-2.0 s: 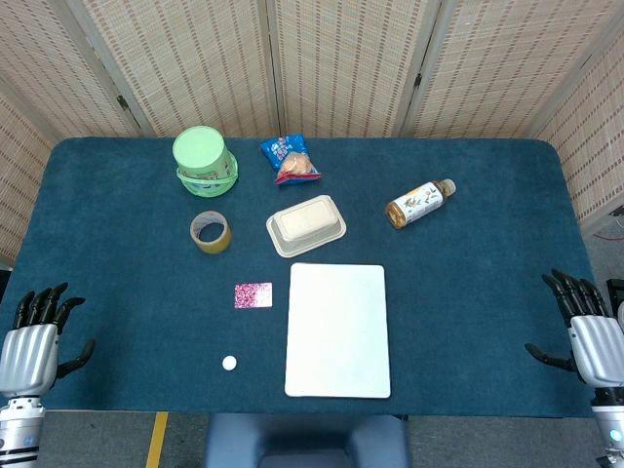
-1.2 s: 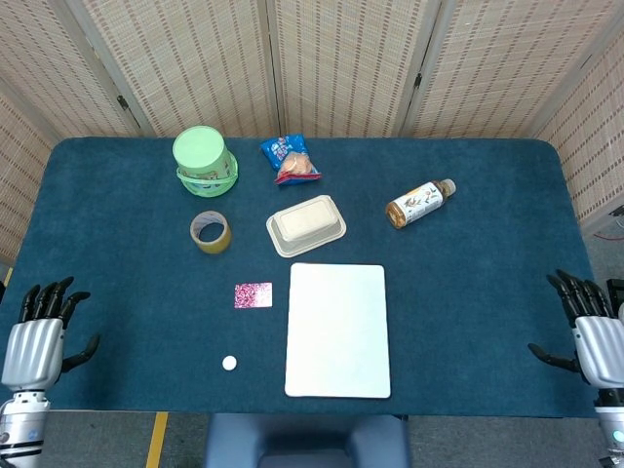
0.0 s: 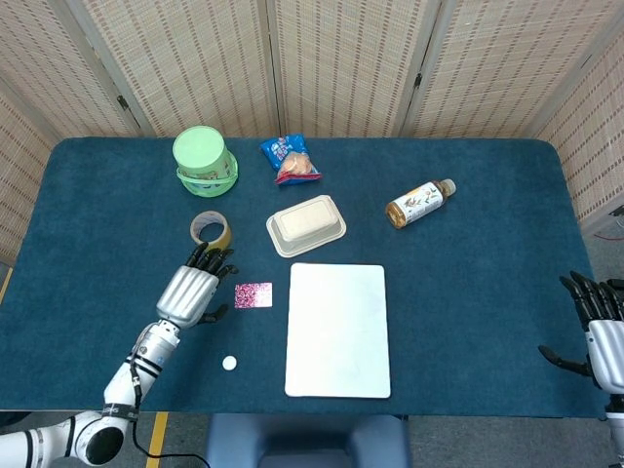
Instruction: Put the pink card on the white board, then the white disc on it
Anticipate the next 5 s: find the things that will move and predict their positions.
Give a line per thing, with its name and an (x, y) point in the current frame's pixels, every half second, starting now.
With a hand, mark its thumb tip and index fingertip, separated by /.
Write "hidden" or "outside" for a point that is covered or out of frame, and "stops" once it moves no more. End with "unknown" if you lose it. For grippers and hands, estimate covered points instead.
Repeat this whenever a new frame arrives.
pink patterned card: (253, 295) (253, 295) (253, 295) (253, 295) (253, 295) (253, 295) (255, 295) (276, 302) (307, 315) (322, 322) (325, 323)
left robot hand: (225, 306)/(237, 271) (244, 310)/(258, 275) (249, 308)/(262, 276) (251, 308)/(263, 278) (252, 307)/(263, 279) (253, 307)/(261, 280) (254, 307)/(262, 281) (272, 314)/(284, 287) (301, 327)/(318, 298) (314, 332)/(334, 301) (295, 339)/(316, 307)

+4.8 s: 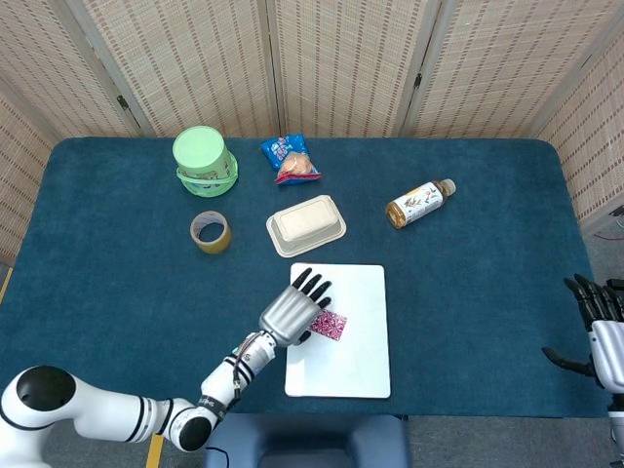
small white disc: hidden hidden (229, 363) (229, 363) (229, 363) (230, 363) (238, 355) (270, 334) (315, 323) (328, 321) (329, 322)
left robot hand: (309, 333)/(330, 300) (267, 350)/(289, 321) (235, 363)/(253, 336) (228, 369)/(243, 347) (227, 370)/(240, 350) (226, 370)/(239, 351) (234, 362)/(247, 342) (265, 342)/(280, 319) (310, 330)/(327, 306) (323, 329)/(339, 304) (325, 329)/(341, 303)

